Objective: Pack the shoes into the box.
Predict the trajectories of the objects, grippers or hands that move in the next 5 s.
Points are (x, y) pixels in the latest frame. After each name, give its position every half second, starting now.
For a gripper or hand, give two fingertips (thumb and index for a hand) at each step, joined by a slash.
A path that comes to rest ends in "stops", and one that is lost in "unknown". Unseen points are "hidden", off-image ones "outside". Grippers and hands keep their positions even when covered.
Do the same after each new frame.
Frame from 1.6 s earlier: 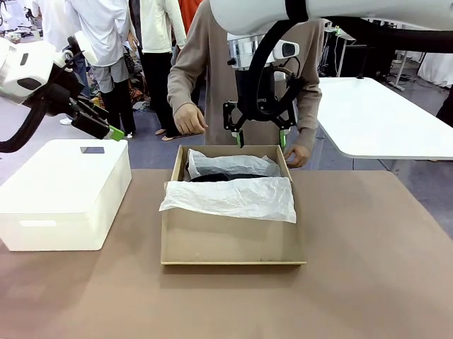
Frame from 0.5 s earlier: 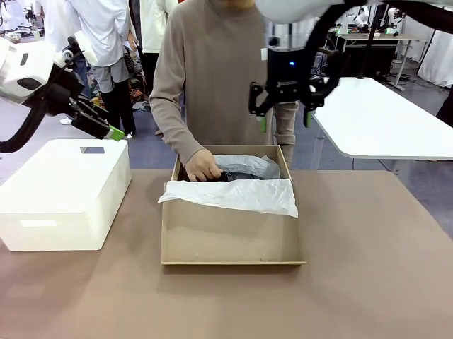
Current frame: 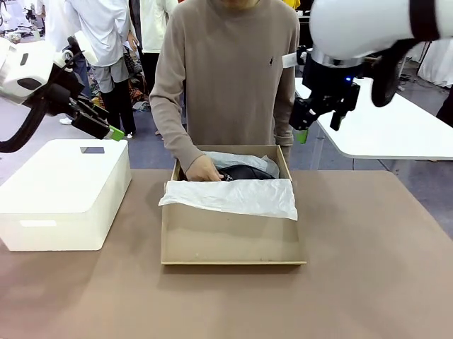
white tissue paper: (233, 197) (234, 197) (234, 197) (231, 182) (228, 160) (229, 160) (229, 165) (231, 169) stops
hand on the left: (223, 177)/(218, 183) (218, 179)/(213, 186) (219, 182)/(211, 197) (224, 167)/(216, 186) (222, 140)/(220, 145) (222, 138)/(219, 143) (214, 142)/(202, 147) (214, 149)/(206, 153) (215, 144)/(206, 148) (210, 125)/(207, 133) (209, 101)/(204, 112)
hand on the right: (282, 164)/(285, 172) (282, 163)/(284, 171) (285, 164)/(291, 171) (289, 150)/(295, 155) (275, 130)/(278, 136) (253, 148)/(256, 154) (253, 158)/(258, 162) (257, 160)/(262, 165) (251, 157)/(256, 163) (260, 137)/(266, 144) (281, 129)/(286, 136)
robot's right gripper: (333, 131)/(301, 141) (339, 138)/(308, 148) (338, 138)/(307, 147) (350, 131)/(329, 141) (366, 142)/(358, 152) (361, 151)/(359, 155) (357, 153)/(357, 153) (356, 153)/(356, 154) (357, 156)/(357, 156) (355, 167)/(355, 168) (349, 182)/(349, 183)

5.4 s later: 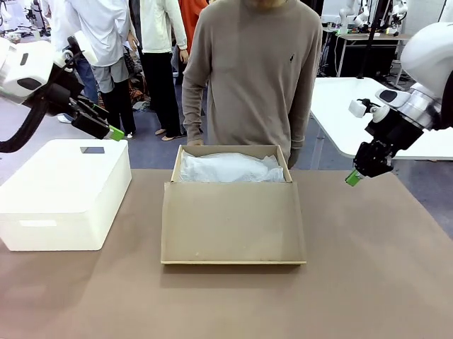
robot's right gripper: (349, 184)/(349, 184) (347, 187)/(347, 187) (334, 199)/(335, 200) (326, 200)/(326, 200) (326, 200)/(326, 200) (316, 206)/(317, 206) (308, 212)/(308, 213) (300, 215)/(301, 215) (295, 219)/(295, 219) stops

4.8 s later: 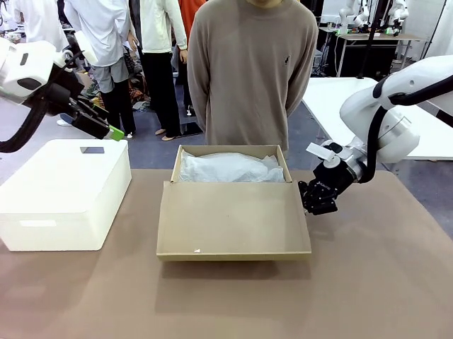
cardboard shoebox with hinged lid: (233, 203) (232, 199) (231, 185) (231, 182) stops
robot's left gripper: (120, 137)/(107, 118) (120, 137)/(107, 118) (120, 137)/(107, 118) (120, 137)/(107, 118) (120, 137)/(107, 118) (120, 137)/(107, 118) (120, 137)/(107, 118) (120, 137)/(107, 118) (120, 137)/(107, 118) (120, 137)/(107, 118) (130, 131)/(120, 119)
robot's right gripper: (293, 219)/(293, 219) (291, 212)/(292, 212) (289, 196)/(289, 196) (290, 178)/(290, 178) (289, 165)/(289, 165) (283, 157)/(283, 157) (283, 157)/(283, 158) (283, 158)/(283, 158) (285, 147)/(285, 148) (288, 149)/(288, 149) (288, 150)/(288, 150)

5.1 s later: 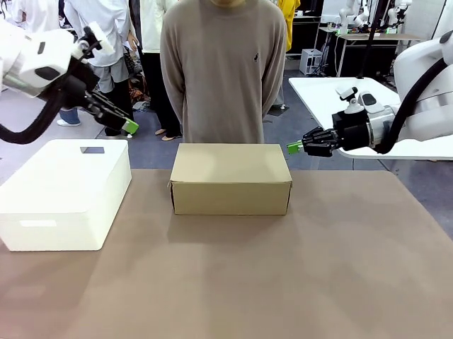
robot's left gripper: (135, 129)/(126, 119) (156, 137)/(156, 137) (170, 135)/(170, 135) (186, 141)/(186, 141) (184, 140)/(184, 140) (189, 143)/(189, 143) (207, 150)/(207, 150) (216, 147)/(216, 147) (221, 143)/(221, 143) (224, 151)/(224, 151) (223, 154)/(223, 154)
robot's right gripper: (288, 150)/(288, 150) (288, 150)/(288, 150) (297, 142)/(296, 148) (307, 141)/(301, 148) (310, 141)/(303, 148) (323, 129)/(310, 137) (340, 132)/(322, 142) stops

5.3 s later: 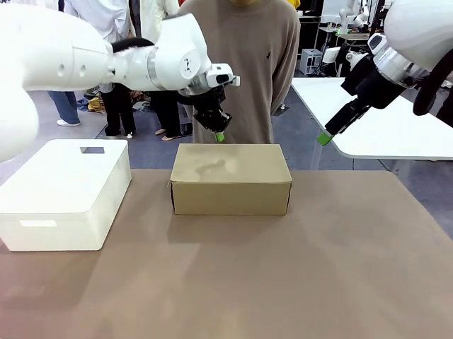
cardboard shoebox with hinged lid: (231, 179) (231, 179) (231, 179) (231, 179) (231, 179) (231, 179) (231, 179) (234, 174) (258, 148) (317, 117) (355, 115)
hand on the left: outside outside outside (174, 171)/(169, 177) (166, 166)/(160, 170) (171, 144)/(164, 154) (174, 150)/(170, 173) (184, 149)/(175, 169) (208, 124)/(205, 151) (286, 105)/(295, 131) (345, 112)/(356, 129)
hand on the right: outside outside outside (294, 172)/(299, 178) (310, 168)/(316, 171) (313, 145)/(312, 157) (292, 151)/(298, 178) (285, 148)/(293, 169) (297, 121)/(307, 138) (310, 85)/(325, 91) (324, 85)/(339, 85)
robot's left gripper: (221, 141)/(221, 141) (210, 134)/(210, 134) (191, 141)/(187, 139) (195, 147)/(180, 141) (196, 146)/(180, 140) (189, 146)/(166, 137) (173, 158)/(150, 147) (167, 161)/(143, 149) stops

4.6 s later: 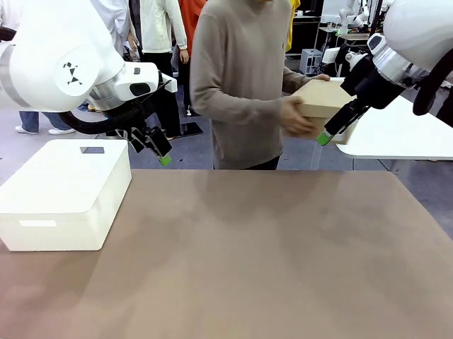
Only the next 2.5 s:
cardboard shoebox with hinged lid: (330, 111) (362, 116) (369, 123) stops
hand on the left: (304, 101)/(316, 126) (355, 115)/(366, 130) (354, 123)/(363, 141) (278, 156)/(275, 164) (247, 169)/(236, 174) (261, 165)/(254, 172)
hand on the right: (312, 78)/(328, 81) (327, 87)/(342, 87) (325, 99)/(338, 99) (290, 119)/(294, 124) (285, 146)/(292, 143) outside

